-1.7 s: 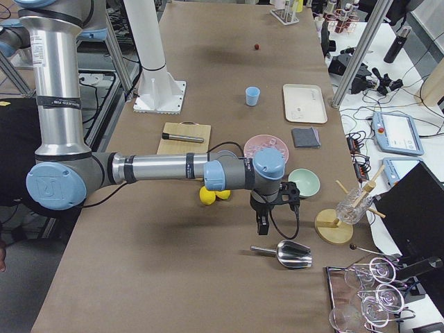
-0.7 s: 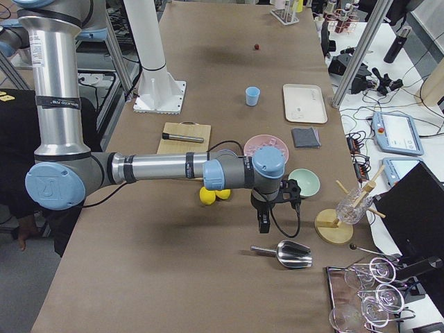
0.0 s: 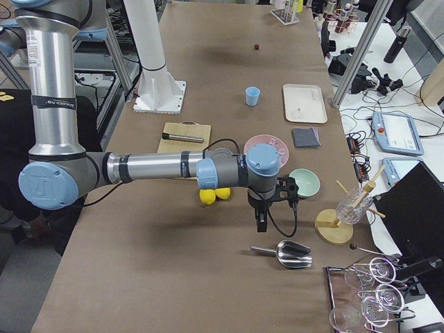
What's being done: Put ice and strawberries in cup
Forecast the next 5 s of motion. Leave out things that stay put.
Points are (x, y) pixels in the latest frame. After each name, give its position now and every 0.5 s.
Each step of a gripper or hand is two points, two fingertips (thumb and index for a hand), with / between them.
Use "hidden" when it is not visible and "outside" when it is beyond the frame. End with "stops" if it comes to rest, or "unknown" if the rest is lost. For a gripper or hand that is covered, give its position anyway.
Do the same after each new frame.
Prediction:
hand on the right: (31, 232)/(37, 241) (35, 227)/(40, 235) (37, 223)/(41, 231) outside outside (55, 213)/(63, 214) (35, 191)/(50, 195) (16, 169)/(38, 176) (35, 141)/(51, 149) (61, 123)/(69, 132) outside
robot's right gripper: (259, 204)/(261, 228) (258, 203)/(260, 227) (259, 201)/(262, 225) (254, 198)/(257, 222) (254, 203)/(256, 227) (253, 205)/(256, 229) (253, 203)/(256, 227) (260, 192)/(264, 215) (272, 162)/(275, 182) (271, 141)/(274, 159) (268, 140)/(272, 156)

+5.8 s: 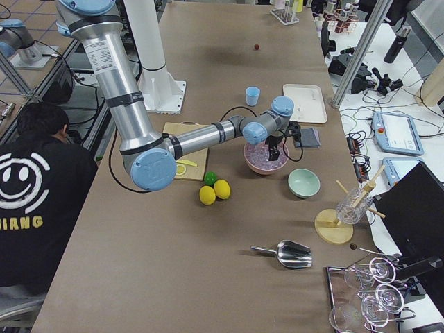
clear ice cube: (267, 155) (267, 155) (267, 155) (267, 155) (267, 155) (267, 155) (269, 150) (272, 140) (268, 122) (262, 104) (257, 92)
robot's right gripper: (267, 145)/(271, 160) (265, 146)/(269, 160) (265, 145)/(269, 160) (264, 147)/(268, 161) (263, 150)/(266, 160) (264, 152)/(265, 156) (266, 147)/(267, 152) (271, 136)/(272, 140) (274, 112)/(275, 116) (265, 98)/(266, 102) (256, 87)/(257, 91)

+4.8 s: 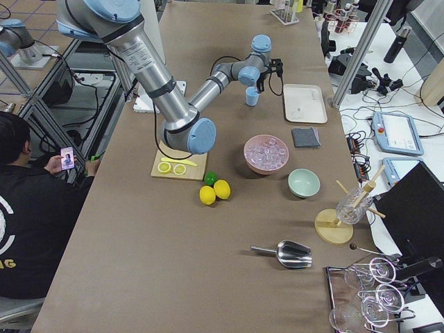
hand on the left: (61, 157)/(63, 155) (64, 155)/(66, 153) (66, 154)/(68, 152) (68, 155)/(70, 153) stops
robot's right gripper: (259, 89)/(260, 93) (254, 86)/(254, 89) (254, 86)/(254, 90) (253, 86)/(254, 90) (254, 83)/(255, 91) (262, 81)/(263, 96) (270, 107)/(273, 121) (260, 135)/(265, 150) (267, 144)/(272, 158) (270, 152)/(276, 166) (268, 150)/(273, 164)

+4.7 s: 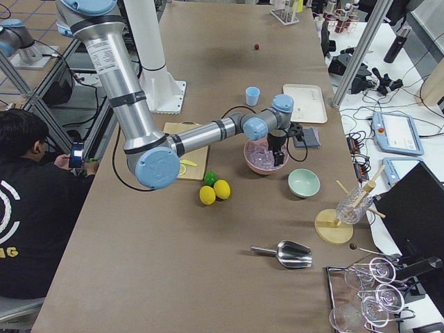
clear ice cube: (263, 162) (263, 162) (263, 162) (262, 163) (261, 163) (261, 162) (261, 162) (265, 145) (271, 120) (270, 98) hidden
robot's right gripper: (270, 151)/(276, 166) (267, 149)/(272, 164) (262, 149)/(266, 164) (258, 151)/(262, 164) (257, 153)/(261, 166) (257, 155)/(260, 165) (259, 159)/(260, 162) (262, 151)/(263, 155) (270, 116)/(271, 119) (269, 92)/(270, 96) (262, 90)/(262, 93)

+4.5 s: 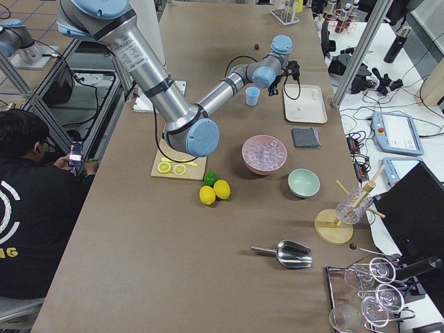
robot's right gripper: (269, 92)/(270, 96) (261, 89)/(262, 93) (257, 86)/(257, 90) (256, 86)/(256, 90) (256, 85)/(256, 90) (257, 80)/(258, 94) (272, 88)/(273, 103) (279, 110)/(283, 126) (278, 127)/(286, 141) (277, 130)/(286, 144) (274, 134)/(283, 148)

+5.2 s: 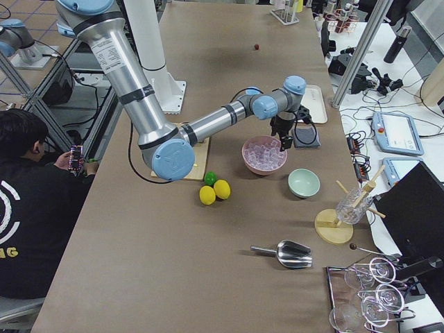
clear ice cube: (264, 155) (264, 155) (264, 155) (264, 155) (264, 155) (264, 155) (264, 155) (264, 155) (264, 155) (263, 147) (260, 128)
robot's right gripper: (273, 137)/(281, 151) (271, 143)/(279, 157) (268, 145)/(275, 159) (267, 147)/(273, 159) (267, 151)/(271, 158) (265, 151)/(269, 159) (263, 147)/(266, 156) (262, 149)/(265, 158) (261, 151)/(264, 158) (262, 150)/(264, 153) (259, 127)/(260, 130)

